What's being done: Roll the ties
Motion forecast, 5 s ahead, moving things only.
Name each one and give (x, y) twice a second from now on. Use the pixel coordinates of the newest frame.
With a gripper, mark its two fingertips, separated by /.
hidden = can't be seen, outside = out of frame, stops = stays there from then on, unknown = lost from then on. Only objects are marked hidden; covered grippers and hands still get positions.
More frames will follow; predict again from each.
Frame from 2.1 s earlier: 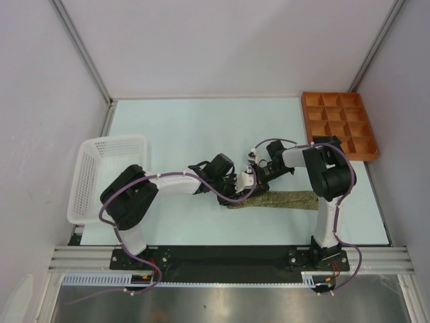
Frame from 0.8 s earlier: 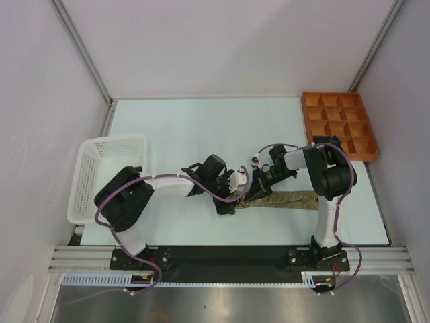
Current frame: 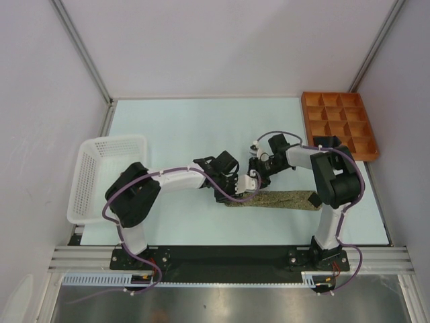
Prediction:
olive patterned tie: (277, 200) (277, 200) (277, 200) (278, 199) (277, 199) (272, 197) (269, 196) (271, 196) (273, 196) (269, 195) (268, 194)
robot's left gripper: (230, 197)/(230, 203) (229, 198)/(230, 203) (227, 192)/(229, 204) (233, 186)/(236, 205) (238, 198)/(239, 203) (226, 193)/(227, 198) (227, 193)/(227, 198) (225, 184)/(229, 202) (240, 192)/(241, 205) (235, 195)/(236, 201) (234, 193)/(234, 202)
robot's right gripper: (241, 190)/(244, 191) (234, 194)/(237, 196) (239, 196)/(239, 196) (245, 199)/(245, 199) (245, 199)/(245, 199) (240, 186)/(244, 189) (233, 193)/(234, 194) (245, 196)/(245, 196) (247, 197)/(247, 197) (247, 186)/(250, 189) (241, 192)/(241, 192)

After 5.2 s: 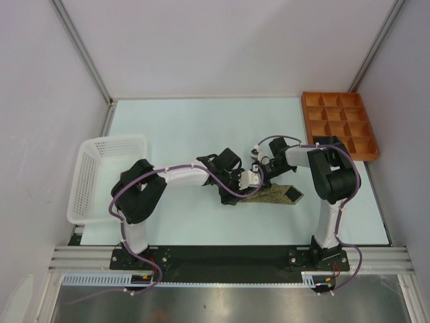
robot's left gripper: (234, 190)/(235, 203) (242, 184)/(245, 202) (244, 194)/(244, 201) (244, 194)/(244, 201) (244, 193)/(244, 201) (240, 185)/(242, 202) (250, 191)/(253, 203) (251, 192)/(254, 202) (248, 191)/(251, 202) (247, 189)/(250, 202) (247, 190)/(249, 199)
robot's right gripper: (245, 193)/(245, 193) (252, 196)/(252, 196) (247, 198)/(247, 198) (256, 188)/(261, 192) (252, 193)/(252, 193) (260, 195)/(260, 195) (256, 199)/(256, 199) (254, 199)/(254, 199) (253, 197)/(253, 197) (252, 192)/(252, 192) (250, 193)/(250, 193)

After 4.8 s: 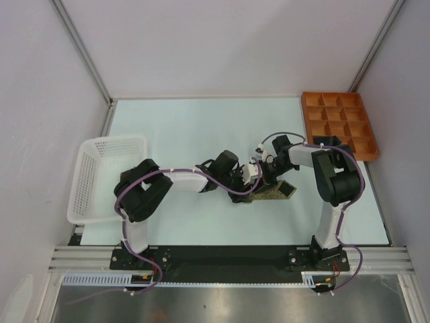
olive patterned tie: (269, 192) (269, 192) (269, 192) (269, 192) (269, 192) (269, 192) (269, 192) (266, 193) (259, 193) (254, 194) (255, 193)
robot's left gripper: (246, 189)/(250, 201) (247, 191)/(249, 199) (248, 191)/(249, 199) (248, 191)/(249, 199) (248, 191)/(249, 199) (248, 190)/(249, 199) (243, 176)/(246, 196) (247, 183)/(251, 201) (248, 189)/(250, 200) (241, 191)/(243, 202) (244, 189)/(245, 198)
robot's right gripper: (251, 193)/(251, 193) (251, 193)/(251, 193) (255, 184)/(259, 187) (263, 181)/(267, 185) (255, 188)/(259, 191) (256, 193)/(256, 193) (261, 196)/(261, 196) (262, 197)/(262, 197) (256, 198)/(256, 198) (240, 199)/(240, 199) (244, 195)/(246, 195)

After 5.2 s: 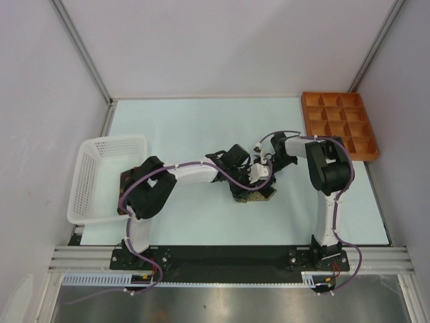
robot's left gripper: (245, 188)/(246, 198) (245, 188)/(246, 198) (245, 189)/(246, 198) (245, 188)/(246, 197) (242, 180)/(246, 198) (248, 177)/(251, 196) (250, 187)/(251, 200) stops
robot's right gripper: (249, 190)/(251, 191) (253, 185)/(257, 188) (249, 187)/(253, 190) (249, 192)/(249, 192) (255, 195)/(255, 195) (259, 196)/(259, 196) (258, 196)/(258, 196) (263, 189)/(270, 190) (265, 185)/(275, 192) (255, 187)/(263, 194) (254, 189)/(257, 191)

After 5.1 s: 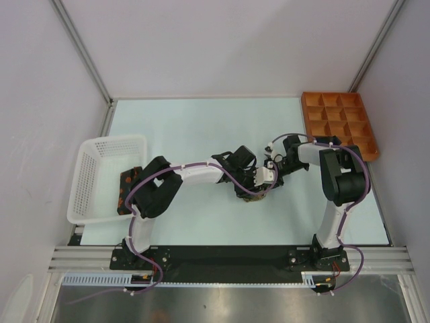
olive patterned tie: (254, 192) (284, 159) (321, 135) (352, 132) (354, 140) (353, 142) (349, 144) stops
robot's left gripper: (250, 189)/(251, 197) (239, 173)/(242, 192) (234, 173)/(237, 192) (230, 180)/(234, 198) (229, 179)/(234, 198) (228, 179)/(233, 198) (227, 180)/(232, 198) (227, 180)/(232, 198) (226, 179)/(232, 197) (225, 177)/(231, 194) (191, 153)/(204, 162)
robot's right gripper: (255, 190)/(256, 190) (270, 175)/(270, 176) (333, 117)/(334, 117) (357, 137)/(357, 137) (359, 135)/(359, 134) (356, 138)/(356, 137) (348, 138)/(348, 137) (346, 145)/(346, 144) (346, 151)/(345, 139) (351, 146)/(350, 130) (322, 129)/(336, 108)

